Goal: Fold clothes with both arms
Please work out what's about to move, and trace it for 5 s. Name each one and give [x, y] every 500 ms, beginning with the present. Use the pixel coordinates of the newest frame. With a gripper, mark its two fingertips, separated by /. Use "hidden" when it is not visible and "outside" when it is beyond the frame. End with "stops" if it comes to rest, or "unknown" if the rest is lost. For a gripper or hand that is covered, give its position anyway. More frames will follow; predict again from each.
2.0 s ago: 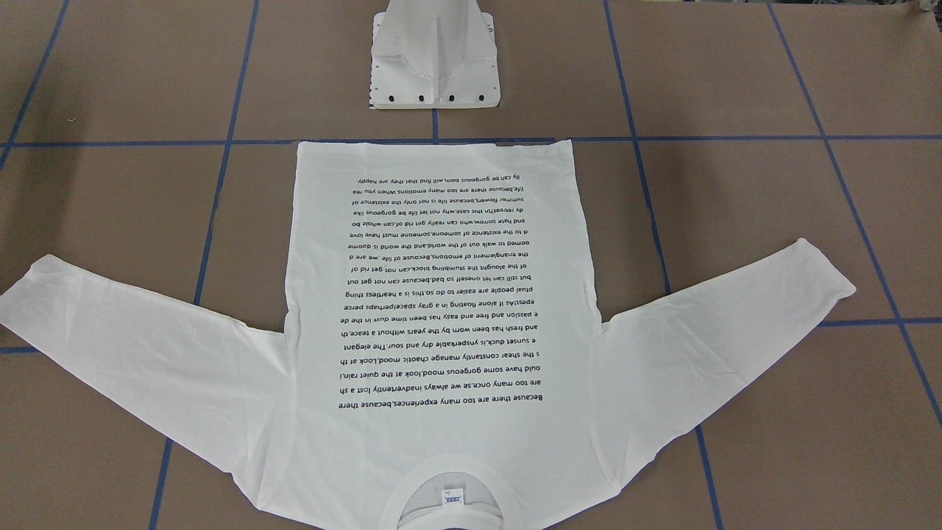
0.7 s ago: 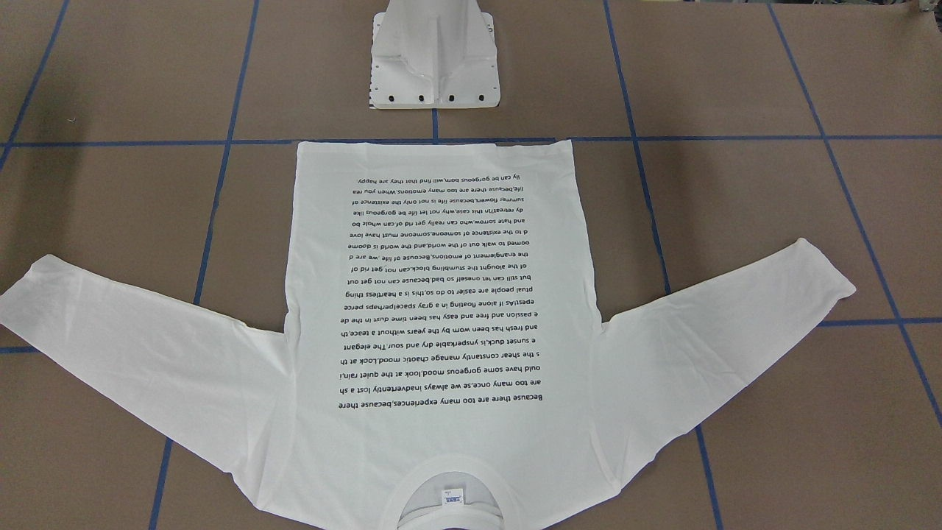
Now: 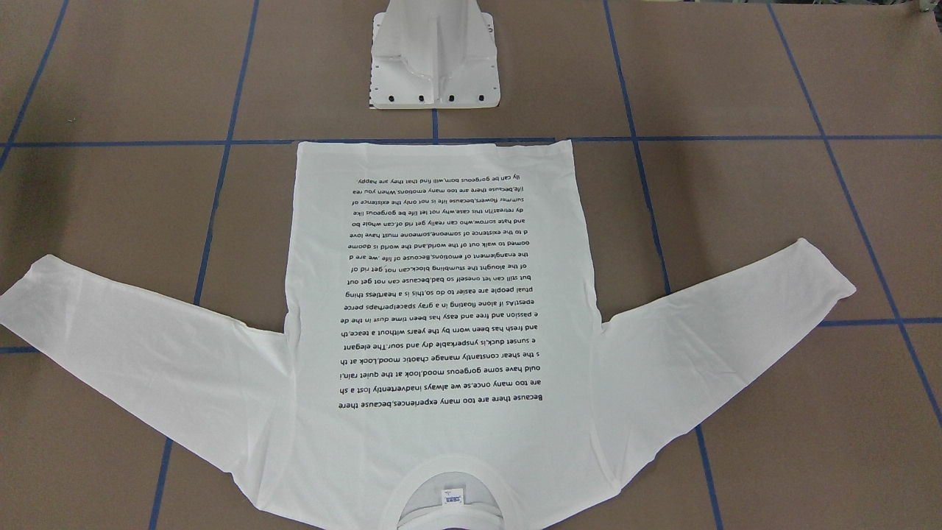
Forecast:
white long-sleeve shirt: [439, 350] [439, 350] [439, 350] [439, 350] [439, 350] [439, 350] [439, 350] [437, 350] [449, 352] [463, 353] [477, 351]
robot's right gripper: outside outside [8, 289]/outside [13, 299]/outside [15, 305]/outside [11, 303]/outside [0, 308]/outside [9, 296]/[8, 296] [120, 284]/[119, 284] [351, 307]/[351, 307] [541, 287]/[540, 287]

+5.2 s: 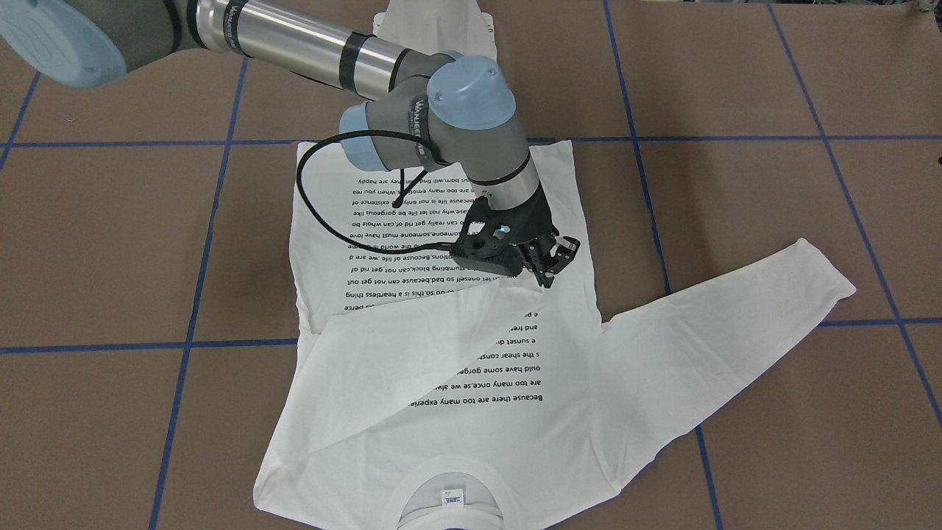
robot's left gripper: outside outside outside outside/[929, 198] [941, 279]/[892, 256] [875, 284]/[835, 267] [874, 289]/[838, 278] [869, 289]/[833, 279] [853, 288]/[822, 278] [845, 288]/[828, 282] [813, 276]/[812, 276]
robot's right gripper: [562, 279]/[560, 278] [573, 274]/[572, 274] [577, 285]/[572, 284] [609, 280]/[559, 273] [496, 259]/[450, 255] [407, 245]/[364, 243] [397, 245]/[355, 243] stops

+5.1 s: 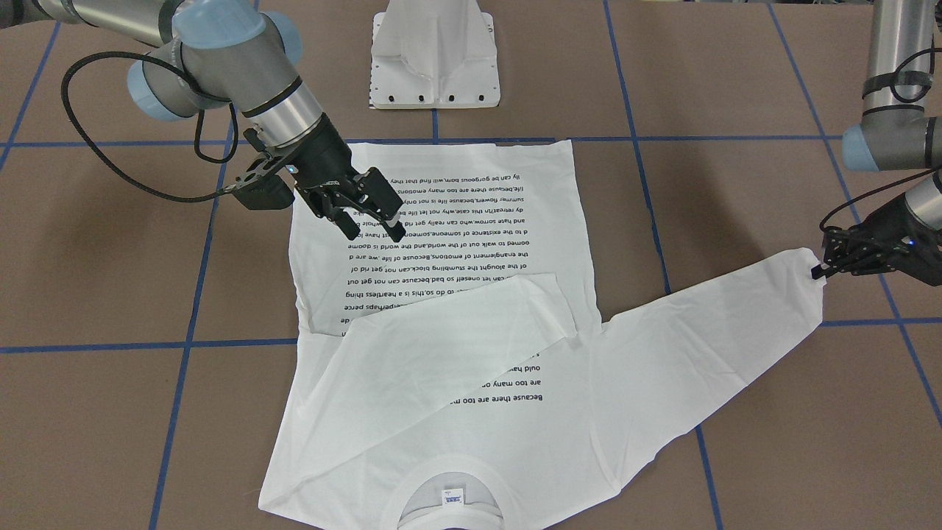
white long-sleeve shirt: [481, 350] [468, 348] [454, 345] [440, 343] stops
robot's left gripper: [808, 274]/[807, 273] [712, 262]/[711, 261] [474, 238]/[473, 237] [352, 230]/[350, 229] [345, 236]/[344, 236] [341, 242]/[313, 235] [403, 230]/[360, 215] [506, 228]/[458, 206] [533, 227]/[486, 208] stops
robot's right gripper: [395, 240]/[354, 237] [312, 231]/[269, 231] [196, 239]/[150, 239] [155, 238]/[108, 239] [149, 242]/[101, 243] [159, 240]/[112, 241] [234, 214]/[193, 215] [319, 173]/[283, 172] [330, 158]/[296, 153] [328, 155]/[297, 147] [328, 151]/[300, 143]

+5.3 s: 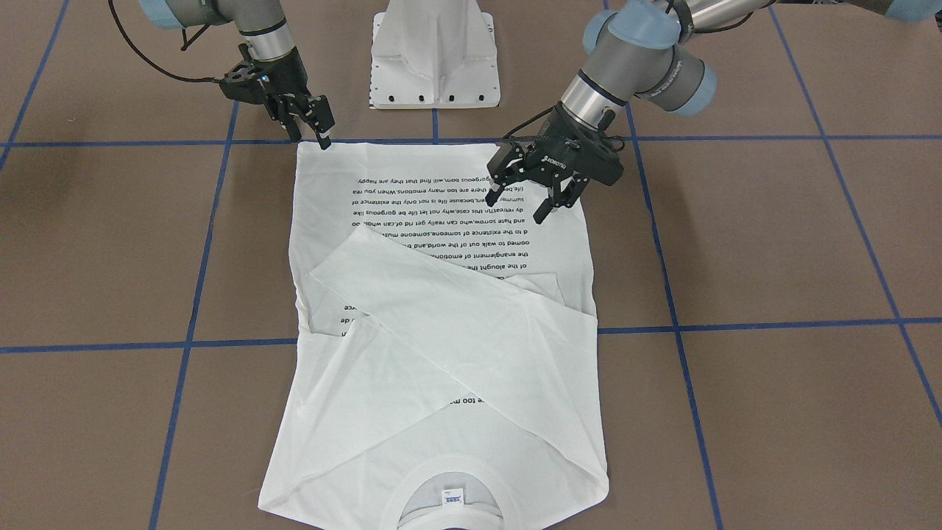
robot's left gripper: [534, 222]/[489, 205] [533, 221]/[489, 205] [533, 221]/[489, 206] [533, 222]/[489, 206] [539, 208]/[498, 196] [568, 178]/[530, 173] [582, 154]/[547, 155] [580, 145]/[548, 148] [576, 144]/[548, 147] [573, 145]/[551, 148] [562, 147]/[561, 147]
robot's right gripper: [326, 150]/[299, 142] [321, 149]/[294, 142] [316, 150]/[296, 144] [308, 147]/[307, 147] stops

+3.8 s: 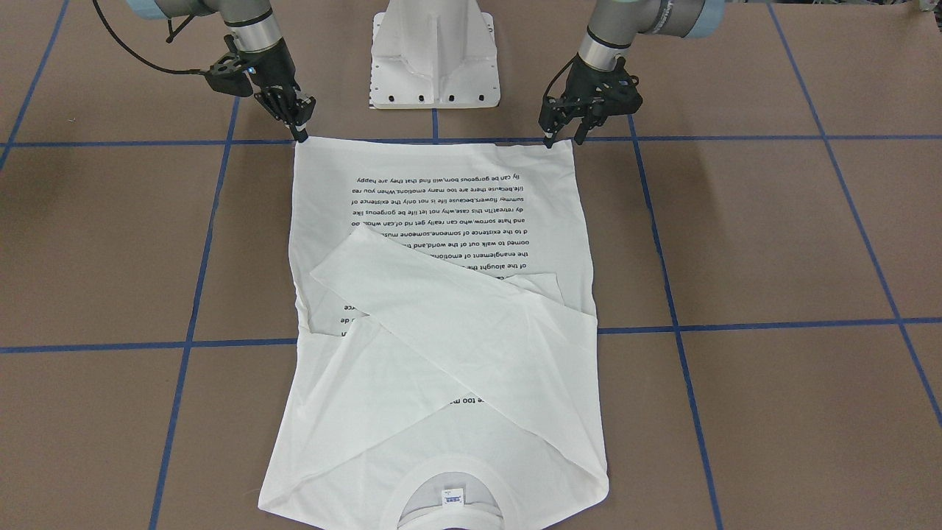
white long-sleeve shirt: [440, 342] [440, 342] [440, 342] [440, 342] [438, 320] [436, 302] [437, 320] [438, 339] [439, 352] [439, 358] [439, 363]
robot's left gripper: [577, 144]/[548, 147] [574, 144]/[549, 147] [567, 147]/[557, 148] [559, 141]/[558, 141] [545, 107]/[544, 107] [539, 80]/[538, 80] [550, 104]/[549, 104] [567, 176]/[566, 176] [602, 254]/[601, 254] [608, 316]/[607, 316] [611, 376]/[610, 376]
robot's right gripper: [303, 142]/[303, 142] [303, 142]/[302, 142] [303, 142]/[302, 142] [304, 141]/[303, 141] [295, 127]/[294, 126] [295, 104]/[295, 104] [291, 123]/[290, 123] [283, 193]/[282, 193] [265, 249]/[264, 248] [260, 302]/[259, 302] [262, 374]/[261, 374]

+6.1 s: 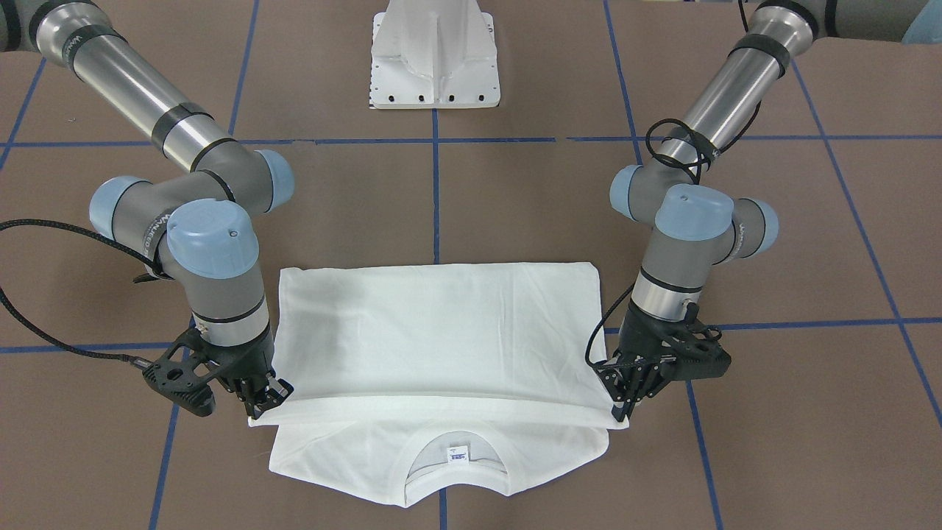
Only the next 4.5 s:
white long-sleeve shirt: [439, 374] [439, 374] [439, 374] [439, 374] [439, 374] [439, 374] [439, 374] [427, 348] [401, 290] [375, 232]
robot's left gripper: [620, 419]/[618, 419] [627, 422]/[616, 423] [642, 425]/[624, 427] [646, 424]/[628, 426] [650, 423]/[631, 425] [649, 423]/[630, 425] [650, 423]/[631, 425] [651, 422]/[632, 425] [638, 417]/[619, 418] [605, 359]/[587, 358]
robot's right gripper: [258, 412]/[257, 412] [272, 419]/[252, 408] [298, 351]/[272, 336] [312, 284]/[288, 269] [304, 276]/[281, 261] [298, 278]/[276, 263] [296, 276]/[284, 267] [294, 264]/[294, 263] [314, 167]/[313, 167] [332, 67]/[330, 66]

